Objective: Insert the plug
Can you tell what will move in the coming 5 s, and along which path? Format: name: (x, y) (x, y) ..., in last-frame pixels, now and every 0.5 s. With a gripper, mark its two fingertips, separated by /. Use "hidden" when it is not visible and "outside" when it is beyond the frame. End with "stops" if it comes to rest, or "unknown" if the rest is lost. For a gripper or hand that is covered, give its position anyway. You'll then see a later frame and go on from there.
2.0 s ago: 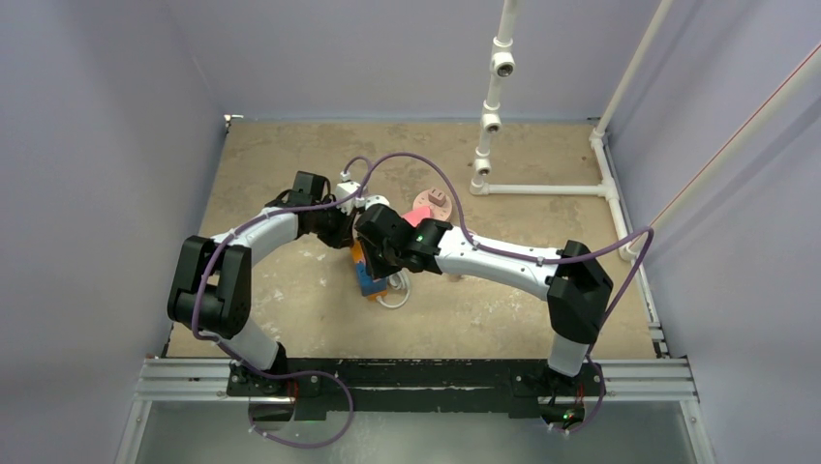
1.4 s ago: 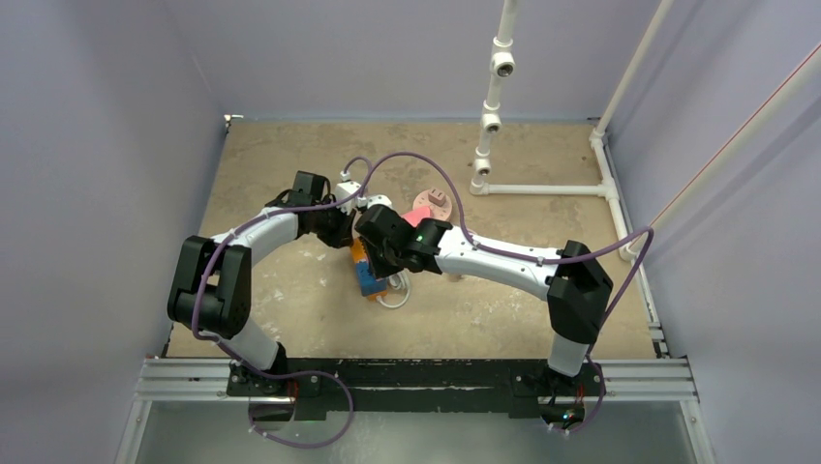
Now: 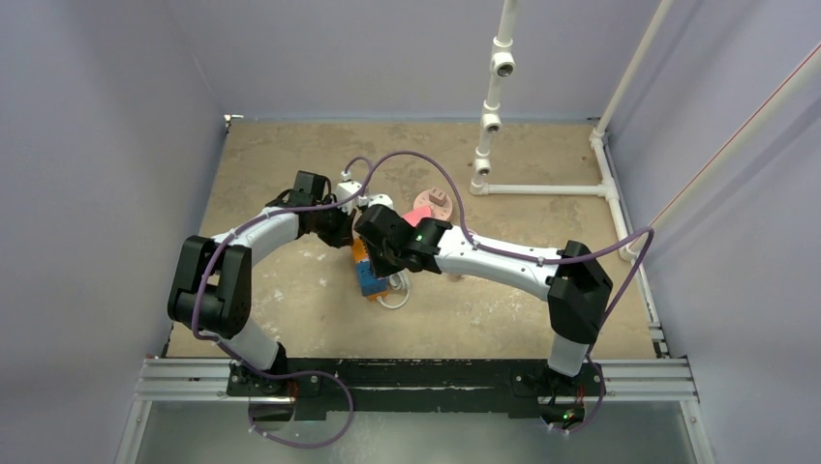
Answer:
pink plug adapter: hidden hidden hidden hidden hidden (343, 241) (345, 241) (350, 242) (351, 242) (354, 247) (365, 264)
robot's left gripper: (352, 242)/(353, 243) (353, 242)/(354, 243) (353, 242)/(354, 243) (323, 239)/(335, 248) (335, 256)/(340, 265) (345, 240)/(346, 250) (345, 242)/(345, 255) (347, 239)/(345, 261) (352, 246)/(351, 258) (353, 242)/(350, 262) (344, 253)/(342, 276)
robot's right gripper: (374, 268)/(379, 266) (370, 272)/(375, 269) (370, 271)/(376, 269) (369, 271)/(375, 269) (369, 271)/(374, 269) (353, 258)/(358, 255) (345, 259)/(349, 255) (354, 258)/(359, 254) (349, 252)/(354, 249) (352, 256)/(357, 252) (369, 280)/(374, 277)

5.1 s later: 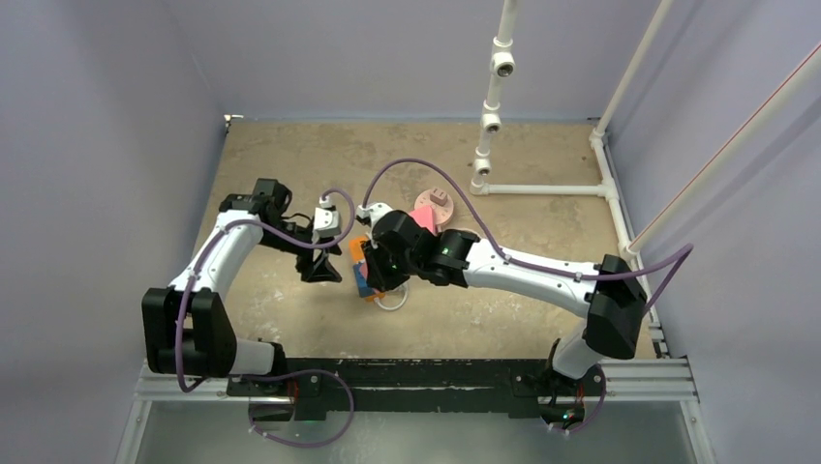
pink plug adapter: (368, 269) (369, 265) (366, 259) (368, 259) (368, 259) (367, 260) (369, 260) (372, 260) (376, 259) (374, 238) (364, 236)
robot's left gripper: (343, 254)/(342, 278) (346, 249)/(347, 270) (347, 257)/(347, 277) (348, 260)/(347, 279) (351, 262)/(350, 281) (353, 266)/(351, 284) (354, 267)/(352, 284) (357, 270)/(355, 285) (359, 277)/(358, 283) (349, 233)/(346, 262) (362, 232)/(357, 257)
robot's right gripper: (370, 280)/(375, 277) (372, 276)/(377, 273) (364, 270)/(369, 267) (367, 269)/(372, 266) (367, 270)/(372, 268) (365, 271)/(370, 269) (369, 270)/(374, 267) (372, 270)/(377, 267) (376, 271)/(381, 268) (375, 247)/(379, 244) (361, 248)/(365, 243)

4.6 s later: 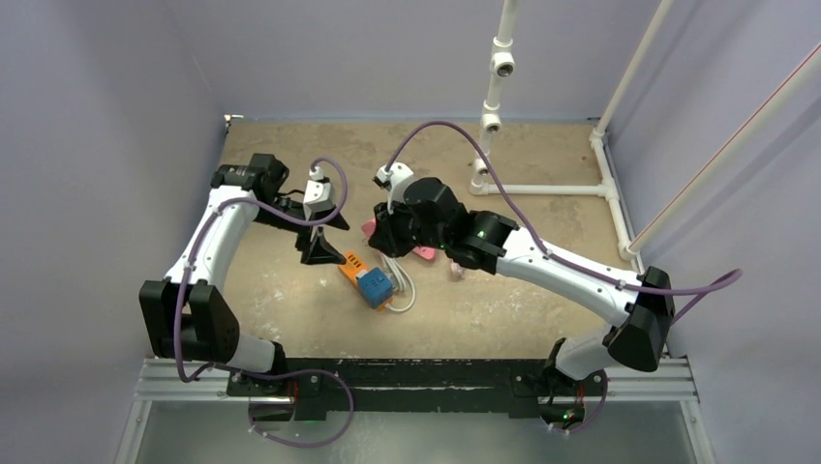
pink plug adapter: (373, 231) (361, 238) (357, 243) (358, 247) (359, 245) (367, 242) (375, 230) (369, 228) (369, 222) stops
robot's left gripper: (351, 229)/(347, 259) (365, 239)/(361, 258) (362, 249)/(359, 261) (361, 259)/(359, 265) (360, 250)/(358, 257) (364, 245)/(363, 252) (371, 233)/(368, 239) (369, 230)/(366, 237) (371, 212)/(366, 236) (367, 211)/(365, 227) (366, 221)/(365, 225)
robot's right gripper: (371, 241)/(375, 237) (360, 248)/(364, 244) (358, 254)/(361, 249) (359, 262)/(362, 257) (359, 257)/(362, 251) (366, 259)/(375, 245) (376, 238)/(383, 227) (377, 228)/(378, 226) (372, 228)/(375, 225) (375, 227)/(378, 223) (368, 239)/(382, 219)

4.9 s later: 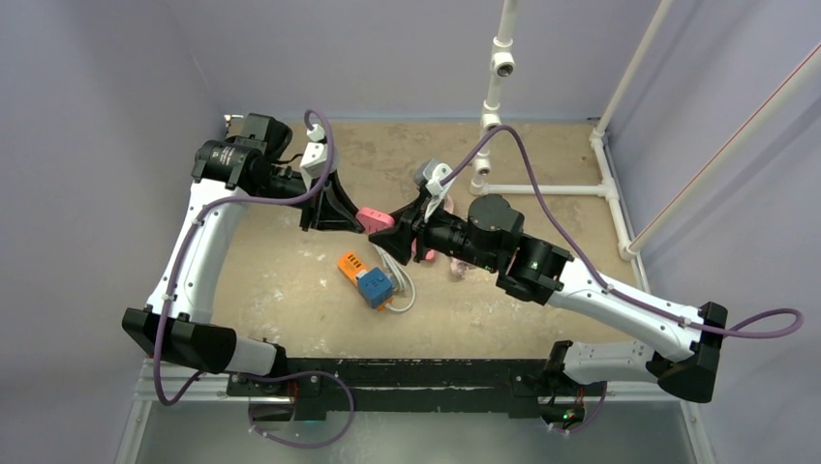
pink plug adapter: (375, 220) (379, 220) (384, 223) (388, 243) (381, 260) (380, 266) stops
robot's left gripper: (365, 221)/(365, 225) (370, 221)/(369, 225) (373, 217)/(372, 221) (351, 225)/(357, 259) (339, 270)/(339, 294) (341, 272)/(341, 295) (343, 277)/(343, 298) (349, 279)/(349, 292) (355, 277)/(355, 288) stops
robot's right gripper: (369, 235)/(381, 219) (370, 242)/(381, 225) (372, 231)/(375, 226) (381, 257)/(385, 254) (372, 269)/(377, 265) (373, 274)/(377, 270) stops

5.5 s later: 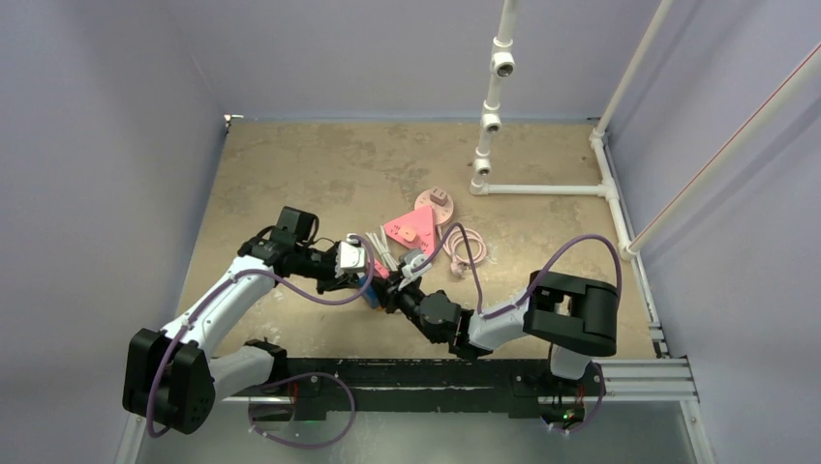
pink plug adapter: (380, 269) (381, 267) (382, 265) (383, 265) (383, 268) (378, 273) (373, 278) (371, 279) stops
robot's left gripper: (360, 280)/(360, 285) (360, 280)/(360, 284) (361, 281)/(360, 284) (361, 281)/(361, 283) (361, 279)/(361, 281) (360, 277)/(360, 278) (360, 277)/(360, 279) (361, 278)/(361, 279) (351, 269)/(351, 270) (351, 279)/(351, 280) (352, 278)/(352, 279)
robot's right gripper: (368, 275)/(373, 272) (367, 275)/(372, 272) (372, 271)/(377, 268) (372, 271)/(377, 268) (373, 273)/(378, 270) (366, 281)/(371, 278) (363, 282)/(368, 279) (361, 287)/(366, 284) (363, 285)/(368, 282) (365, 285)/(371, 282) (363, 294)/(369, 290)

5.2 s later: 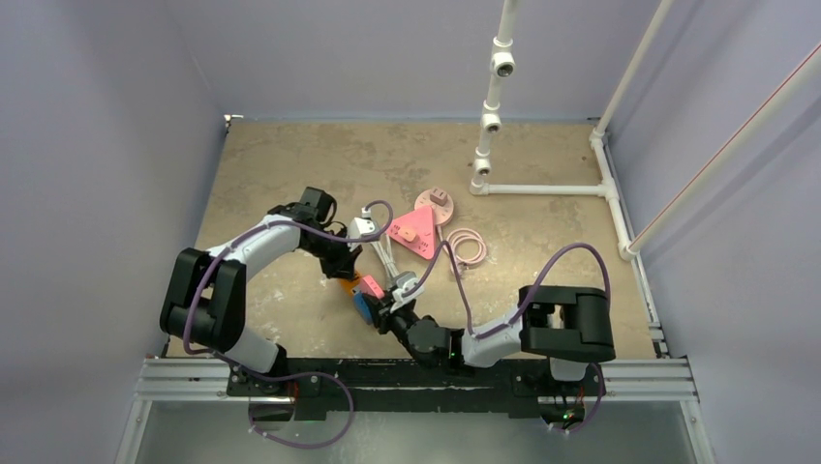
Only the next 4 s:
pink plug adapter: (371, 287) (367, 290) (363, 292) (362, 292) (362, 293) (359, 296) (353, 301) (338, 322) (328, 337)
robot's left gripper: (352, 277)/(352, 278) (352, 277)/(353, 278) (354, 276)/(354, 277) (350, 272)/(351, 273) (347, 265)/(348, 266) (337, 264)/(337, 265) (335, 265)/(336, 265) (336, 269)/(337, 270) (331, 256)/(338, 265)
robot's right gripper: (364, 294)/(369, 291) (361, 297)/(366, 294) (354, 302)/(359, 299) (354, 302)/(360, 300) (353, 302)/(359, 301) (342, 310)/(361, 305) (342, 319)/(363, 308) (341, 300)/(359, 291) (335, 299)/(372, 283)

